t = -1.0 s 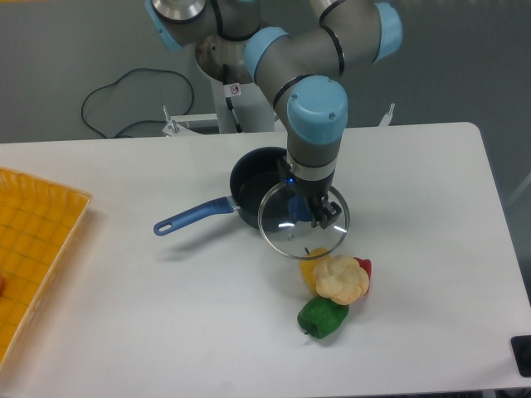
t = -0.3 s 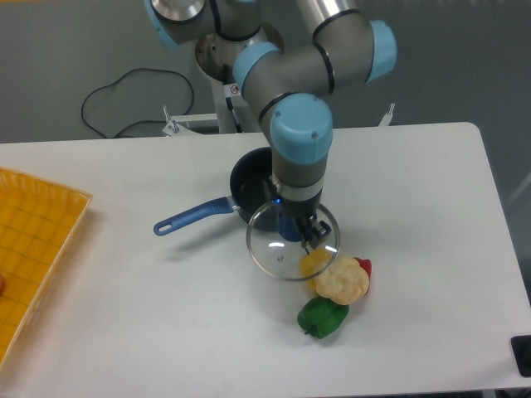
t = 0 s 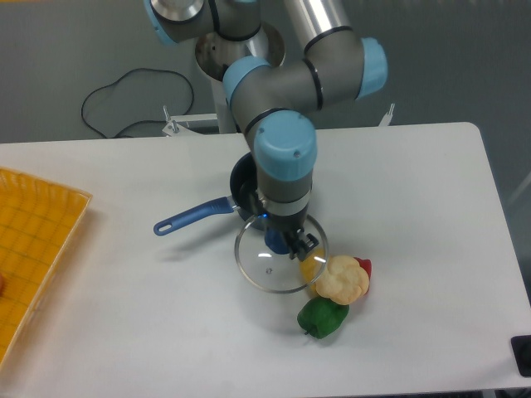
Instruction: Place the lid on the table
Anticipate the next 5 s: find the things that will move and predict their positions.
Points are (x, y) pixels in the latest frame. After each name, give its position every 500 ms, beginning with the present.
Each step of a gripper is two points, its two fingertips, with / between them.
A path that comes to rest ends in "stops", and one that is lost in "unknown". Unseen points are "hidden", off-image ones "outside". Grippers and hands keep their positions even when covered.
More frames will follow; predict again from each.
glass lid with blue knob: (281, 252) (251, 269) (233, 286) (217, 288) (207, 291) (205, 294) (204, 296) stops
gripper: (290, 253)/(275, 237) (259, 269)/(244, 253) (243, 287)/(229, 272) (224, 290)/(210, 275) (213, 293)/(199, 278) (212, 296)/(198, 282) (211, 299)/(197, 285) stops

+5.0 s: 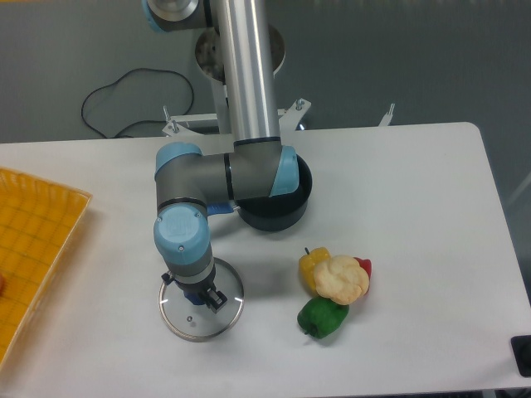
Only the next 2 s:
gripper: (209, 300)/(195, 285) (211, 304)/(191, 282) (214, 309)/(188, 280) (215, 309)/(187, 279) (209, 300)/(180, 269)

